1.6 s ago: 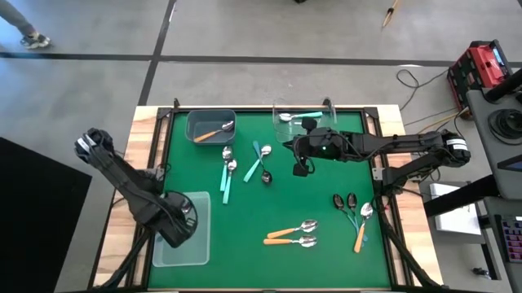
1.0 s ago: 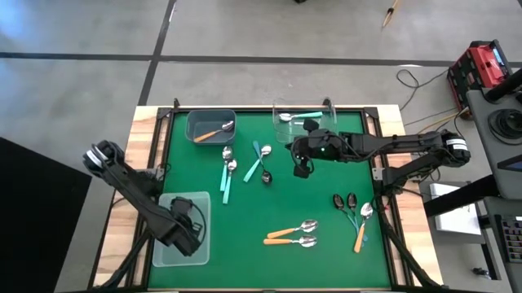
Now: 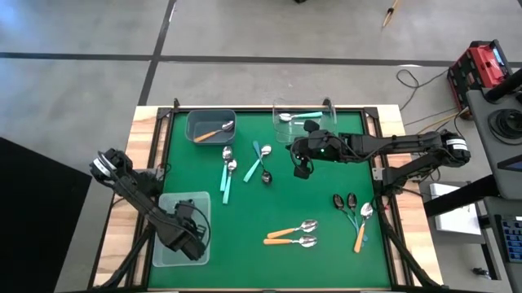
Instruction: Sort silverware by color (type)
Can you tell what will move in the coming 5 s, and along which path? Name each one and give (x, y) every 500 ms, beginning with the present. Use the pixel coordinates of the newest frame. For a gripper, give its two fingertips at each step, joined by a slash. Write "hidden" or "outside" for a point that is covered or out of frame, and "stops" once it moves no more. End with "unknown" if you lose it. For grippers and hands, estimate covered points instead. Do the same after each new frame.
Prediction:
robot's left gripper: (181, 224)/(181, 224) (181, 224)/(181, 224) (181, 224)/(182, 224) (182, 224)/(185, 225) (207, 207)/(209, 209) (229, 185)/(229, 186) (238, 164)/(238, 164) (242, 153)/(242, 154) (240, 130)/(240, 130) (239, 127)/(239, 127) (239, 125)/(239, 125)
robot's right gripper: (286, 148)/(286, 148) (286, 148)/(286, 148) (286, 149)/(286, 148) (286, 149)/(286, 148) (286, 150)/(286, 150) (284, 153)/(284, 153) (284, 163)/(284, 163) (286, 167)/(286, 167) (296, 180)/(296, 180) (301, 199)/(301, 199) (331, 214)/(331, 214)

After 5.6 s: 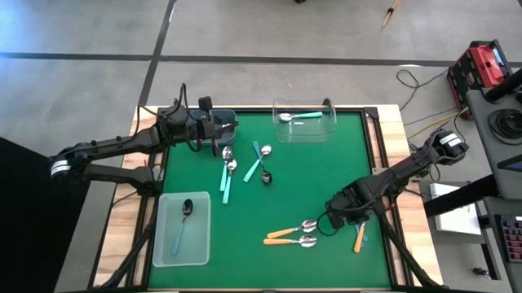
robot's right gripper: (356, 225)/(356, 225) (365, 222)/(366, 222) (369, 218)/(369, 218) (364, 215)/(364, 215) (365, 223)/(365, 223) (361, 224)/(368, 223) (362, 223)/(369, 222) (360, 224)/(367, 223) (361, 224)/(364, 223) (361, 222)/(361, 222) (364, 214)/(364, 214)

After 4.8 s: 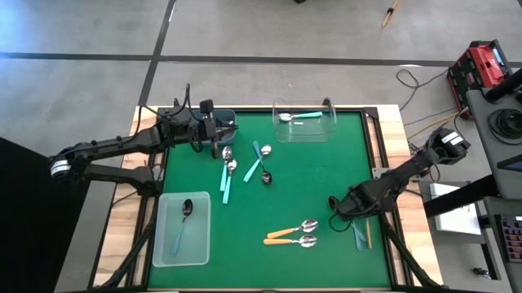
orange-handled spoon: (367, 224) (342, 212) (316, 194) (288, 168) (276, 161) (275, 164) (275, 164) (276, 162) (275, 157) (266, 143) (252, 123)
robot's left gripper: (238, 126)/(238, 126) (238, 126)/(238, 126) (238, 126)/(238, 126) (240, 144)/(240, 144) (253, 157)/(252, 160) (267, 164)/(261, 175) (276, 165)/(270, 175) (276, 169)/(274, 172) (275, 167)/(275, 167) (267, 152)/(267, 153) (236, 118)/(236, 119)
robot's right gripper: (367, 215)/(367, 215) (347, 205)/(347, 205) (304, 179)/(304, 179) (280, 157)/(280, 157) (273, 161)/(273, 161) (273, 165)/(273, 165) (272, 164)/(272, 164) (273, 160)/(273, 160) (273, 160)/(273, 157) (275, 153)/(276, 148) (280, 144)/(282, 140)

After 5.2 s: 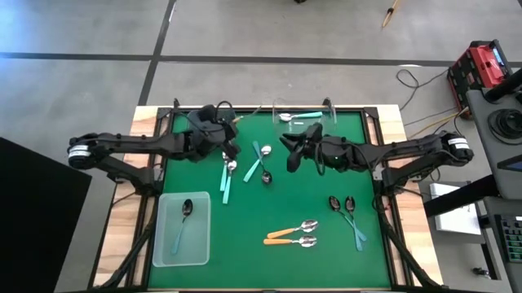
orange-handled spoon: (246, 115) (245, 113) (252, 119) (256, 125) (258, 125) (260, 125) (261, 127) (259, 131) (260, 132) (265, 137) (268, 140)
robot's left gripper: (235, 118)/(235, 119) (231, 112)/(231, 112) (234, 118)/(234, 119) (240, 124)/(240, 124) (243, 124)/(243, 125) (245, 122)/(247, 128) (248, 127)/(249, 139) (240, 130)/(240, 141) (233, 128)/(234, 139) (250, 127)/(250, 138) (267, 135)/(266, 146)
robot's right gripper: (280, 138)/(283, 135) (276, 110)/(279, 108) (272, 123)/(272, 115) (269, 126)/(268, 119) (268, 126)/(268, 124) (271, 124)/(271, 124) (278, 122)/(278, 122) (276, 130)/(276, 130) (282, 133)/(282, 133) (284, 137)/(284, 137) (282, 139)/(282, 139)

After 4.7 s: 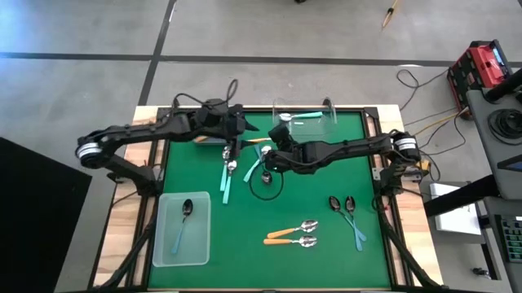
orange-handled spoon: (268, 139) (269, 141) (268, 141) (268, 141) (251, 134) (230, 125) (209, 116) (210, 121) stops
robot's left gripper: (259, 131)/(258, 142) (268, 136)/(267, 146) (268, 139)/(267, 146) (266, 143)/(266, 145) (262, 141)/(262, 143) (239, 127)/(239, 129) (209, 119)/(209, 120) (205, 126)/(205, 128) (211, 126)/(212, 128) (214, 126)/(214, 127) (216, 125)/(216, 127)
robot's right gripper: (282, 138)/(282, 138) (282, 139)/(282, 139) (281, 139)/(281, 139) (280, 140)/(280, 140) (278, 139)/(277, 134) (275, 135)/(273, 129) (278, 127)/(279, 119) (281, 125)/(282, 117) (287, 130)/(289, 122) stops

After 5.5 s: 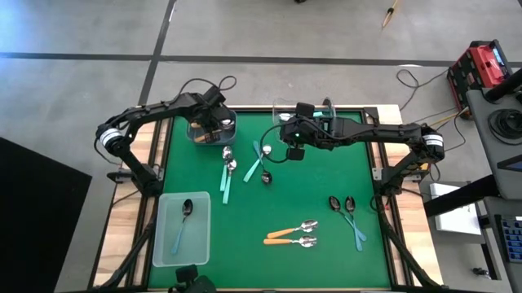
robot's left gripper: (215, 125)/(215, 127) (214, 127)/(214, 129) (214, 126)/(215, 128) (214, 126)/(215, 128) (214, 126)/(215, 129) (214, 125)/(215, 129) (213, 119)/(214, 123) (217, 124)/(219, 128) (220, 133)/(221, 137) (224, 139)/(224, 143) (224, 139)/(225, 143)
robot's right gripper: (286, 132)/(288, 124) (285, 132)/(287, 125) (282, 140)/(284, 132) (275, 146)/(277, 138) (271, 148)/(274, 141) (272, 149)/(274, 142) (272, 149)/(274, 142) (271, 149)/(273, 142) (269, 149)/(272, 142) (266, 141)/(269, 134) (260, 145)/(263, 138)

